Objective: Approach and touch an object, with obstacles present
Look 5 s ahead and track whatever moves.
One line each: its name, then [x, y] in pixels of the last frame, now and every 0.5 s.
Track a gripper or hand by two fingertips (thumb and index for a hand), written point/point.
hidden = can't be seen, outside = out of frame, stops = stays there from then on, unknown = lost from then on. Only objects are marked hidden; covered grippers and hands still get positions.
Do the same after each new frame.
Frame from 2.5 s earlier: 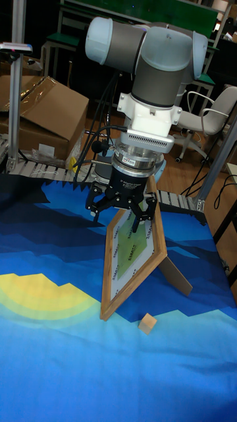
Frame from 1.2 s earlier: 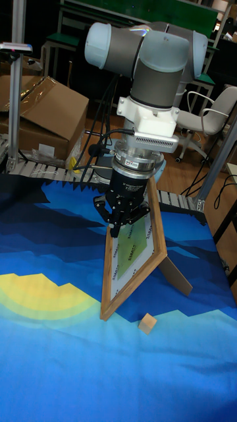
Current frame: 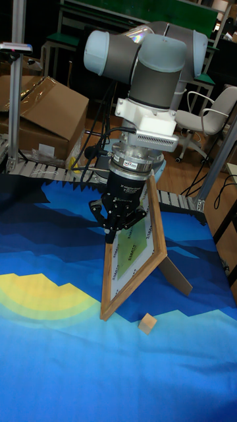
black two-finger gripper: [108, 243]/[111, 244] [107, 240]/[110, 240] [105, 236]/[108, 236] [102, 235]/[105, 236] [100, 239]/[103, 240] [102, 247]/[105, 248] [113, 226]/[116, 226] [127, 198]/[130, 199] [151, 214]/[154, 214] [174, 229]/[177, 230] [187, 243]/[190, 244]

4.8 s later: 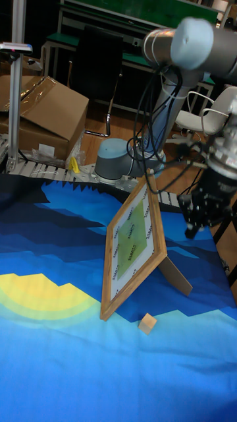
wooden picture frame: [134, 245] [134, 245] [134, 245] [136, 243] [139, 240] [143, 236] [143, 229] [140, 221] [138, 218] [137, 217] [136, 216]
small wooden cube: [148, 324] [148, 324] [148, 324] [148, 324] [148, 324] [148, 324] [148, 324] [148, 324] [147, 324] [146, 323] [143, 322]
black two-finger gripper: [188, 238]/[191, 239] [185, 250]/[188, 251] [182, 262]/[185, 263] [181, 275]/[184, 276] [182, 289]/[185, 290] [183, 303]/[186, 303] [181, 312]/[184, 313] [175, 320]/[179, 321] [169, 328]/[172, 329] [160, 331]/[163, 332] [153, 331]/[156, 332]
human hand on the left: outside outside outside outside outside [147, 204]/[138, 209] [148, 199]/[140, 202] [149, 193]/[143, 194] [148, 195]/[142, 194] [147, 197]/[141, 195] [146, 198]/[140, 195]

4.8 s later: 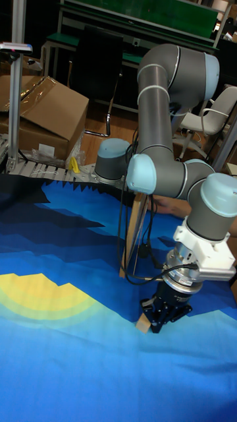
wooden picture frame: [136, 216] [135, 216] [135, 215] [137, 215] [139, 215] [141, 214] [142, 216] [144, 218] [146, 220] [147, 221] [148, 223]
small wooden cube: [144, 323] [139, 320] [135, 318] stops
black two-finger gripper: [154, 332]/[157, 333] [149, 326]/[153, 327] [147, 313]/[150, 314] [151, 292]/[154, 293] [154, 271]/[158, 271] [158, 260]/[161, 261] [155, 254]/[158, 255] [144, 229]/[148, 230] [134, 205]/[137, 206] [132, 201]/[135, 202] [130, 197]/[133, 198]
human hand on the left: [147, 198]/[140, 195] [146, 195]/[139, 194] [146, 193]/[139, 194] [148, 194]/[141, 194] [149, 195]/[143, 194] [150, 195]/[144, 194] [151, 195]/[145, 194] [154, 195]/[147, 195] [157, 194]/[150, 196] [158, 195]/[150, 197] [160, 196]/[151, 198]

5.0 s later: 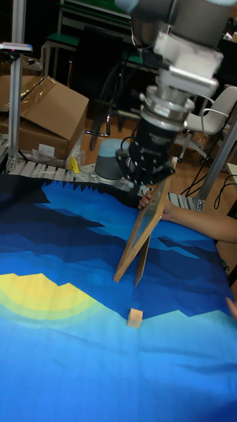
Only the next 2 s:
black two-finger gripper: [130, 197]/[133, 198] [107, 182]/[111, 183] [98, 182]/[101, 183] [96, 191]/[99, 192] [96, 196]/[99, 197]
human hand on the right: [236, 303]/[227, 298] [232, 292]/[213, 292] [232, 295]/[208, 293] [234, 306]/[208, 300] [230, 311]/[206, 301]

